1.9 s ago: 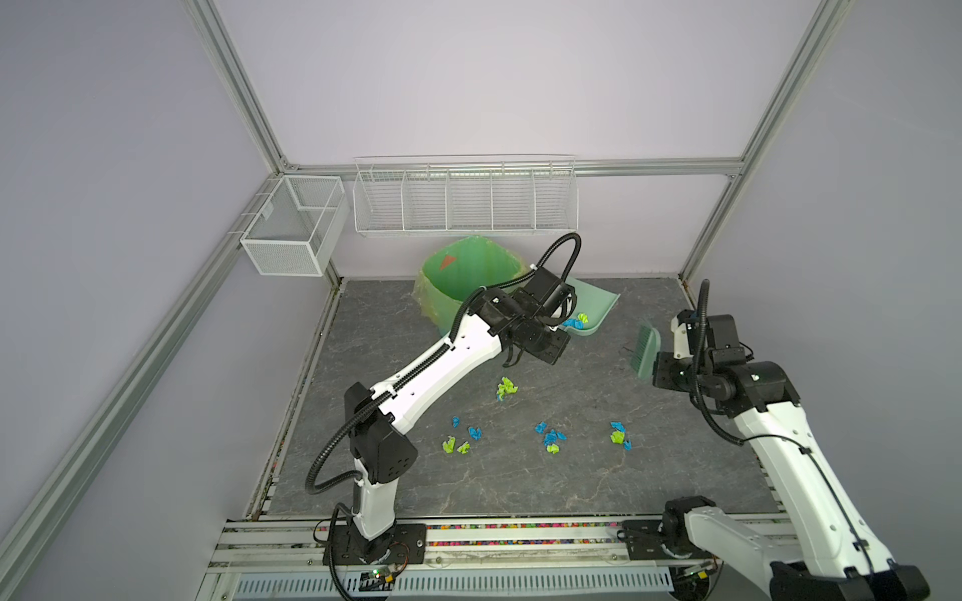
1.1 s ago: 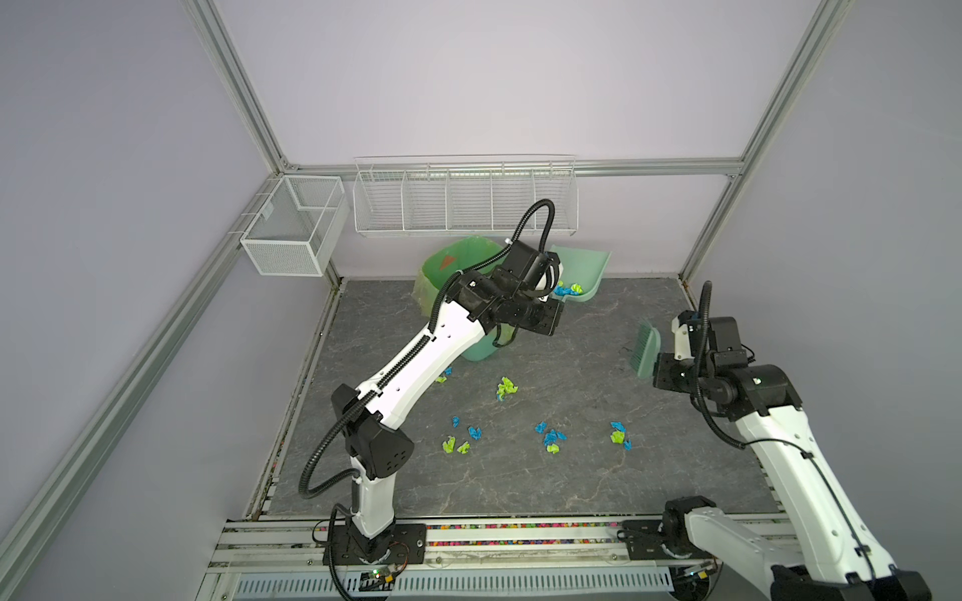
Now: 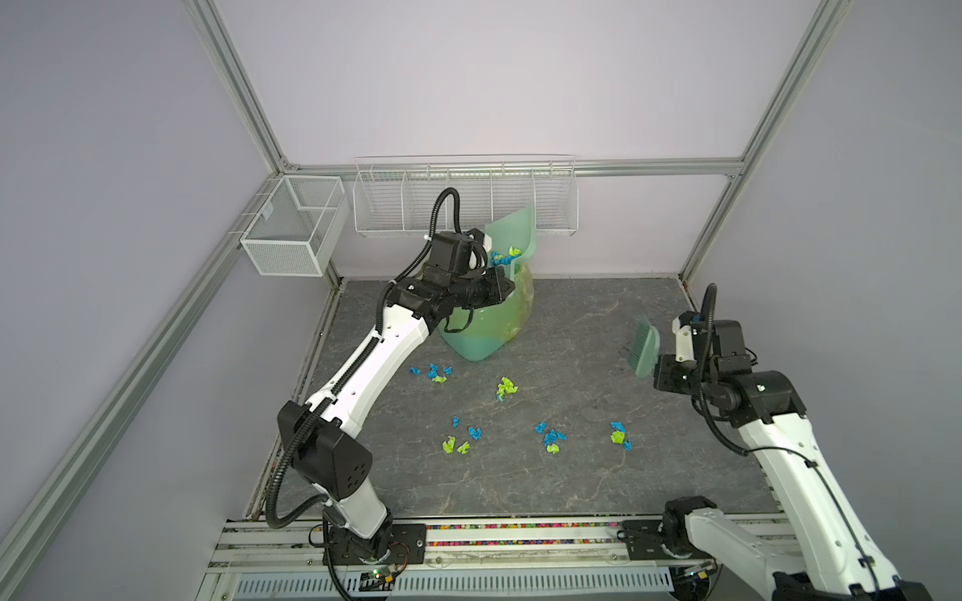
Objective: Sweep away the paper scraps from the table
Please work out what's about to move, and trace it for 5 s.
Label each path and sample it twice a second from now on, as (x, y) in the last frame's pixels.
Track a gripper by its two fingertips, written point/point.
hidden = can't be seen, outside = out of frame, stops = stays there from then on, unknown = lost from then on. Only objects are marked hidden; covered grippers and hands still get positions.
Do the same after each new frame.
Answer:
green dustpan: (511, 239) (498, 236) (492, 234) (486, 232) (475, 235) (472, 236) (489, 246) (511, 243) (541, 260) (566, 300) (568, 320)
green hand brush: (648, 352) (648, 352) (648, 352) (648, 350) (648, 348) (648, 347) (646, 347) (645, 358) (657, 361) (665, 378) (668, 411)
blue and green paper scraps: (507, 257) (491, 255) (487, 254) hidden hidden hidden hidden hidden hidden hidden hidden
robot's left gripper: (514, 287)/(514, 287) (505, 281)/(506, 281) (500, 277)/(501, 277) (494, 269)/(494, 268) (488, 270)/(488, 269) (488, 271)/(488, 270) (500, 283)/(500, 282) (517, 294)/(517, 293) (534, 317)/(535, 317) (544, 351)/(544, 351) (527, 363)/(527, 363)
robot's right gripper: (658, 366)/(661, 367) (658, 366)/(662, 367) (658, 366)/(661, 367) (658, 366)/(661, 367) (658, 363)/(662, 364) (659, 362)/(662, 363) (658, 363)/(661, 363) (657, 371)/(660, 371) (668, 373)/(672, 373) (675, 382)/(679, 383) (679, 407)/(682, 408)

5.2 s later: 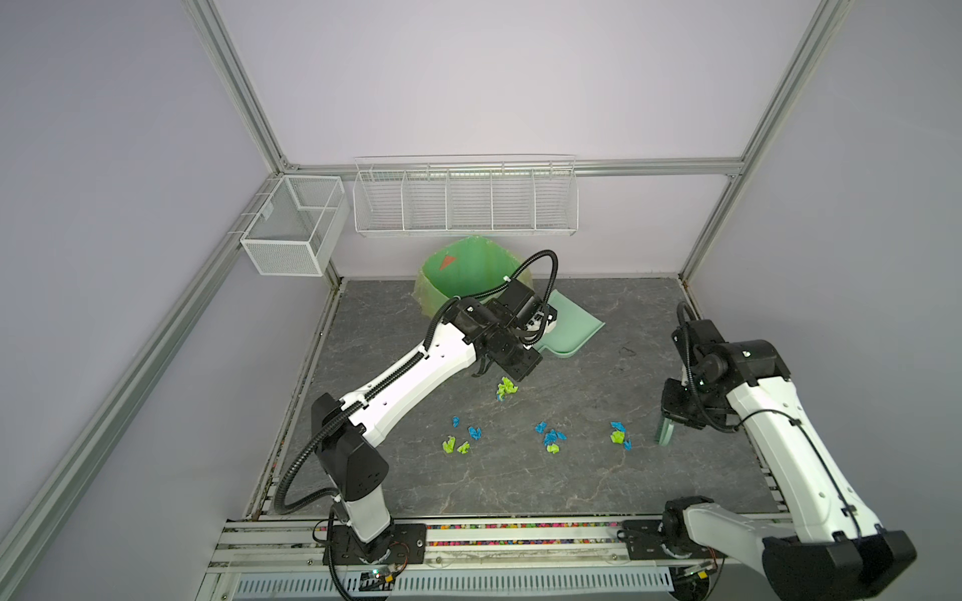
green dustpan: (567, 328) (563, 347) (559, 364) (554, 374) (550, 379) (546, 387) (544, 397) stops
green hand brush: (669, 425) (651, 430) (631, 422) (618, 380) (620, 356) (628, 357) (627, 356) (617, 356) (604, 359) (581, 364) (569, 362)
blue and green paper scraps: (619, 436) (617, 431) (610, 419) (594, 392) (587, 380) (585, 380) (585, 380) (584, 380) (581, 380) (565, 386) (550, 394)
robot's left gripper: (527, 366)/(528, 366) (524, 375)/(525, 375) (518, 388)/(518, 389) (511, 397)/(511, 397) (508, 396)/(508, 397) (504, 402)/(504, 402) (504, 409)/(504, 409) stops
robot's right gripper: (674, 417)/(678, 418) (657, 426)/(660, 427) (639, 420)/(642, 421) (622, 374)/(624, 375) (632, 353)/(635, 354) (639, 355)/(642, 356) (637, 355)/(640, 355) (625, 353)/(628, 353) (611, 356)/(614, 356) (591, 360)/(593, 359) (577, 357)/(579, 356)

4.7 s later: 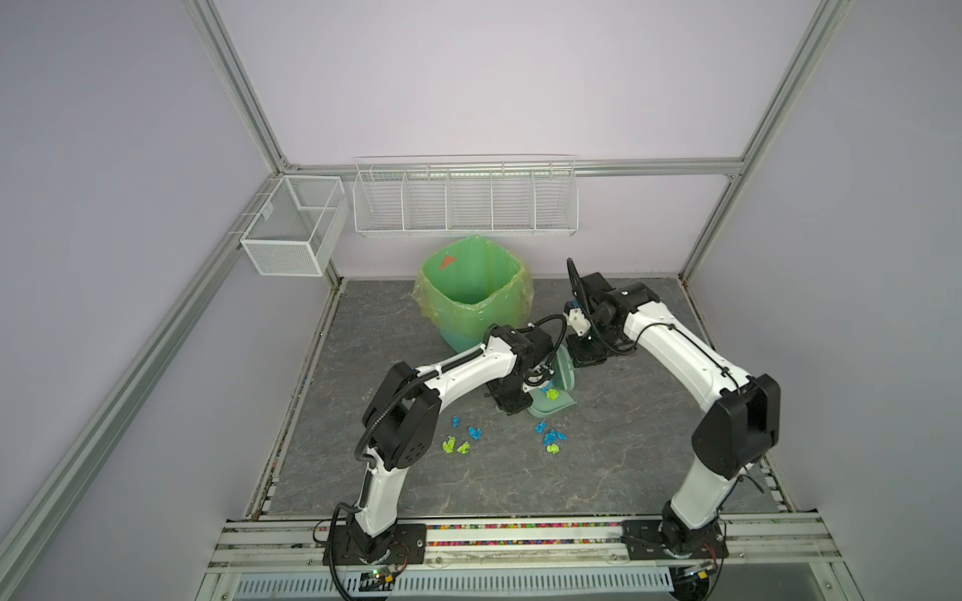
green dustpan: (547, 395) (547, 395) (548, 394) (550, 389) (553, 377) (559, 367) (568, 362) (578, 345) (583, 321) (573, 300) (544, 274)
green hand brush: (567, 365) (570, 360) (579, 358) (596, 358) (609, 359) (624, 358) (637, 359) (642, 368) stops
blue and green paper scraps: (552, 392) (548, 395) (548, 396) (550, 391) (553, 377) (559, 367) (567, 362) (572, 346) (568, 329) (556, 313) (531, 287)
robot's left gripper: (508, 410)/(508, 411) (509, 411)/(509, 411) (510, 410)/(511, 411) (511, 407)/(511, 408) (516, 395)/(517, 395) (523, 389)/(523, 389) (533, 389)/(534, 389) (546, 371)/(547, 371) (551, 359)/(551, 359) (541, 342)/(541, 342) (526, 313)/(526, 313)
robot's right gripper: (576, 362)/(579, 362) (582, 356)/(585, 356) (590, 357)/(593, 356) (611, 359)/(613, 359) (621, 363)/(624, 363) (635, 361)/(638, 361) (649, 365)/(652, 365) (653, 374)/(656, 375) stops

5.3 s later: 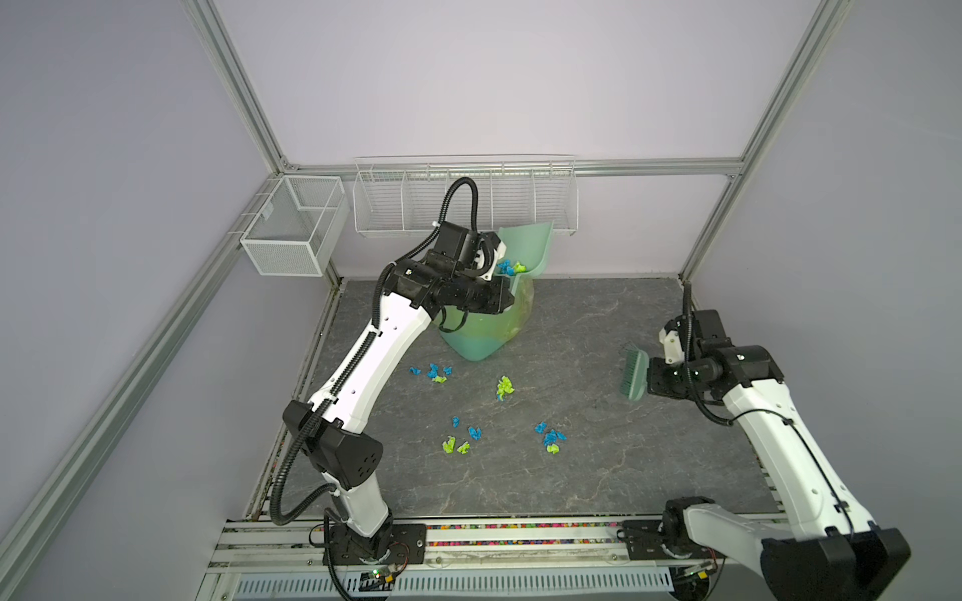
green dustpan: (522, 254) (495, 251) (492, 245) (487, 242) (478, 225) (479, 233) (482, 241) (479, 251) (484, 252) (495, 267) (506, 284)
green hand brush: (639, 376) (640, 374) (640, 376) (640, 376) (639, 376) (640, 373) (640, 373) (640, 374) (631, 372) (607, 377) (587, 388)
blue and green paper scraps: (511, 267) (487, 269) (484, 266) hidden (466, 294) hidden hidden hidden hidden hidden hidden
robot's left gripper: (513, 302)/(514, 302) (495, 296)/(495, 296) (492, 287)/(492, 286) (489, 279)/(490, 278) (484, 262)/(484, 261) (485, 270)/(484, 269) (485, 282)/(485, 281) (481, 291)/(481, 291) (482, 300)/(483, 300) (493, 316)/(493, 315) (495, 334)/(496, 334)
robot's right gripper: (650, 381)/(653, 382) (652, 382)/(655, 382) (652, 384)/(655, 385) (651, 384)/(654, 385) (651, 384)/(654, 385) (652, 382)/(655, 382) (652, 383)/(655, 383) (651, 383)/(654, 383) (646, 381)/(649, 382) (630, 383)/(632, 383) (609, 393)/(612, 393)

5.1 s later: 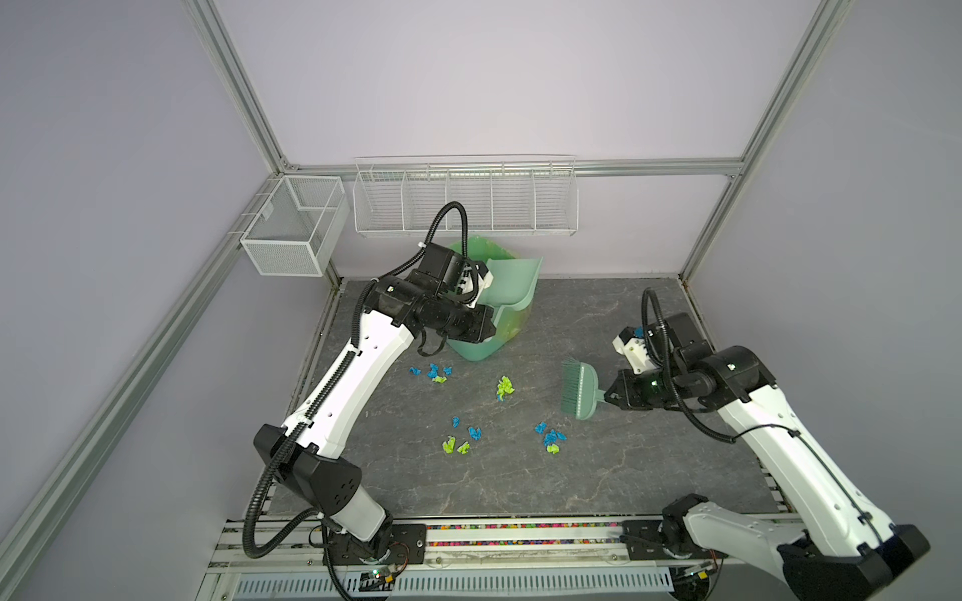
green dustpan: (508, 287) (519, 297) (520, 299) (531, 306) (542, 313) (538, 337) (535, 353) (542, 364) (550, 381) (554, 398) (559, 415)
green hand brush: (583, 391) (568, 415) (552, 430) (570, 422) (589, 415) (598, 404) (591, 413) (606, 425) (618, 397) (638, 388) (658, 400)
blue paper scraps: (550, 434) (550, 434) hidden hidden hidden hidden (604, 418) hidden (610, 415) stops
green paper scrap: (553, 448) (553, 448) hidden hidden (579, 448) (579, 448) (579, 448) hidden (633, 437) stops
robot's left gripper: (494, 332)/(495, 332) (498, 341)/(499, 342) (498, 343)/(499, 343) (497, 344)/(498, 344) (511, 355)/(512, 355) (507, 380)/(508, 380) (508, 396)/(509, 396) (511, 401)/(512, 401) (518, 417)/(518, 418) (520, 429)/(520, 430) (524, 445)/(525, 446)
robot's right gripper: (606, 396)/(608, 396) (589, 417)/(592, 417) (569, 428)/(571, 428) (564, 425)/(566, 424) (601, 410)/(604, 410) (617, 394)/(620, 394) (597, 409)/(599, 409) (617, 425)/(620, 425) (627, 393)/(630, 393) (651, 388)/(654, 388) (666, 395)/(669, 396)

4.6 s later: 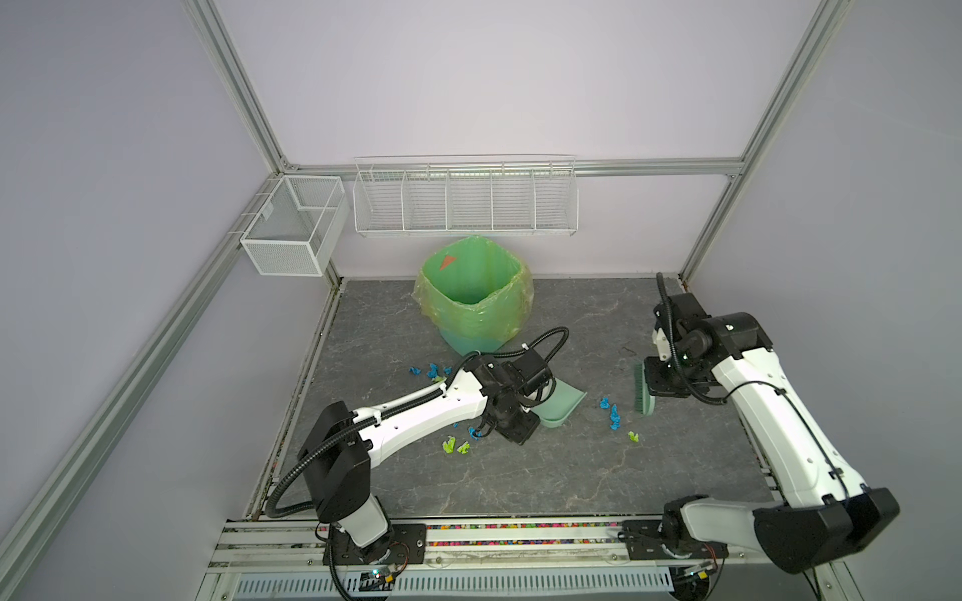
green dustpan: (555, 403) (561, 419) (567, 432) (575, 442) (580, 446) (583, 445) (582, 445) (582, 443) (579, 438) stops
green hand brush: (645, 388) (663, 404) (662, 414) (653, 419) (639, 419) (623, 416) (611, 412) (599, 408) (613, 394) (608, 371) (597, 369)
green paper scrap: (633, 437) (633, 437) (633, 437) (633, 437) (624, 437) (610, 436) (604, 436) hidden hidden hidden hidden
robot's left gripper: (520, 435)/(520, 435) (524, 447)/(524, 448) (528, 458)/(529, 459) (536, 468)/(536, 468) (538, 468)/(538, 469) (540, 467)/(541, 468) (537, 467)/(537, 467) (539, 465)/(539, 465) (540, 460)/(540, 460) stops
robot's right gripper: (656, 389)/(659, 389) (668, 399)/(672, 399) (666, 405)/(669, 406) (656, 412)/(659, 412) (645, 410)/(648, 410) (629, 409)/(632, 409) (622, 409)/(625, 409) (607, 415)/(610, 415) (626, 399)/(629, 399) (622, 375)/(625, 375) (607, 367)/(610, 367)

